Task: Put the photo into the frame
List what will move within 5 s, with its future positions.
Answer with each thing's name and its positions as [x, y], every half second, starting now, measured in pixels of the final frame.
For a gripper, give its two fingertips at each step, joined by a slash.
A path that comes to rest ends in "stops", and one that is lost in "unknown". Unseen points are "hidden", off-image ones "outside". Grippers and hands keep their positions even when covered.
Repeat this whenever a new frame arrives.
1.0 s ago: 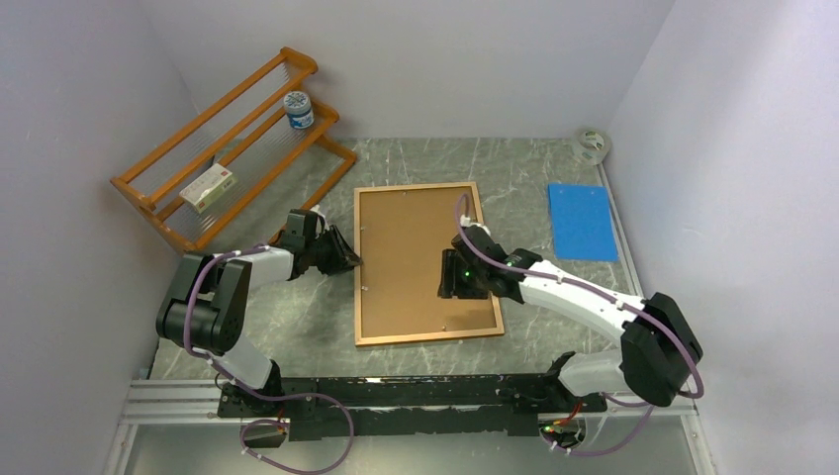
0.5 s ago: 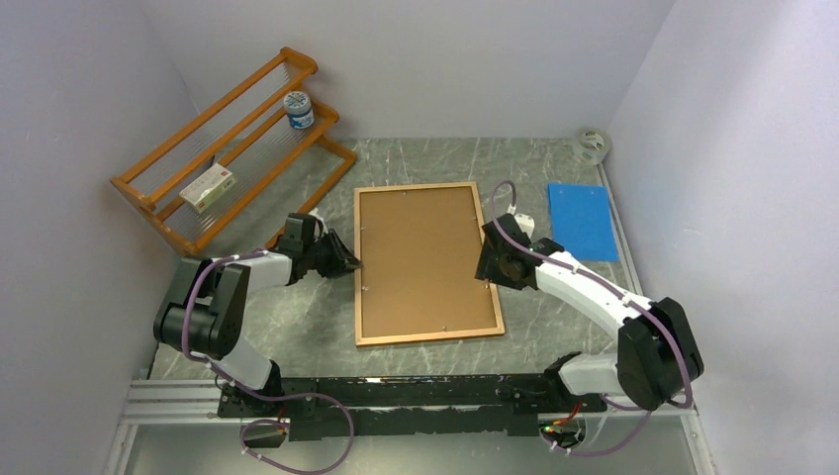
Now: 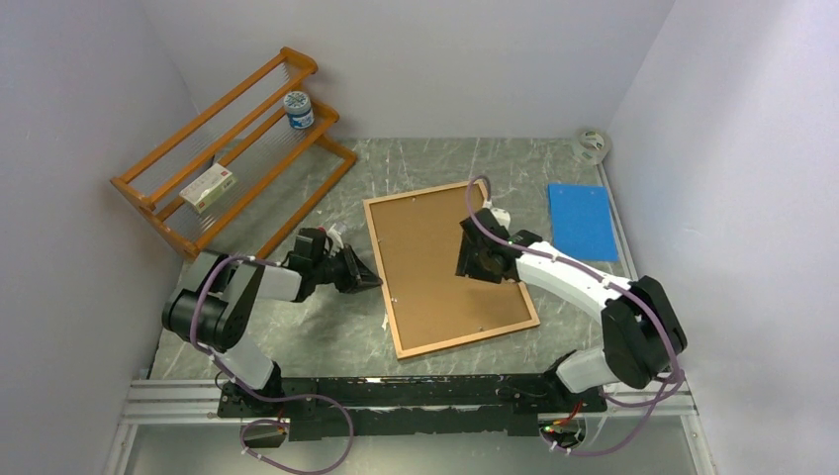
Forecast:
wooden picture frame: [444, 262] [447, 264] [447, 264] [447, 264] [440, 262] [429, 257] [423, 257] [406, 245] [378, 219] [383, 214] [398, 211]
robot's left gripper: [380, 282]/[381, 281] [359, 284]/[368, 278] [341, 293]/[352, 286] [344, 297]/[357, 288] [354, 301]/[371, 289] [367, 298]/[381, 290] [379, 296]/[382, 292] [372, 277]/[377, 273] [342, 214]/[350, 214] [357, 204]/[365, 207] [401, 205]/[409, 210]
robot's right gripper: [460, 272]/[480, 276] [399, 283]/[419, 281] [380, 287]/[396, 283] [384, 287]/[391, 285] [385, 285]/[387, 284] [365, 265]/[367, 264] [359, 261]/[368, 260] [385, 204]/[425, 208] [425, 210]/[461, 218] [437, 210]/[465, 225] [462, 185]/[481, 209]

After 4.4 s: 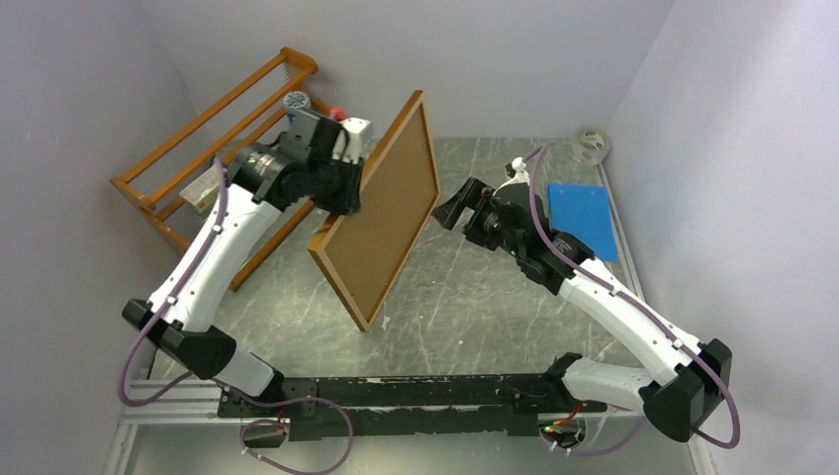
wooden picture frame: [381, 214] [396, 212] [410, 209] [422, 209] [425, 219] [432, 242] [434, 248] [434, 251] [431, 249] stops
robot's left gripper: [351, 205]/[359, 208] [397, 203]/[405, 208] [415, 206]/[422, 211] [426, 214]/[436, 221] [428, 239]/[452, 261] [423, 236]/[448, 251] [360, 233]/[389, 232] [340, 251]/[367, 244] [355, 259]/[368, 254] [341, 268]/[367, 258] [311, 220]/[345, 212]
robot's right gripper: [436, 211]/[465, 225] [459, 190]/[479, 214] [460, 160]/[475, 185] [456, 145]/[471, 170] [468, 183]/[472, 190] [487, 226]/[493, 234] [483, 227]/[500, 247] [493, 240]/[514, 260] [486, 235]/[501, 249] [486, 208]/[511, 227] [547, 218]/[580, 243]

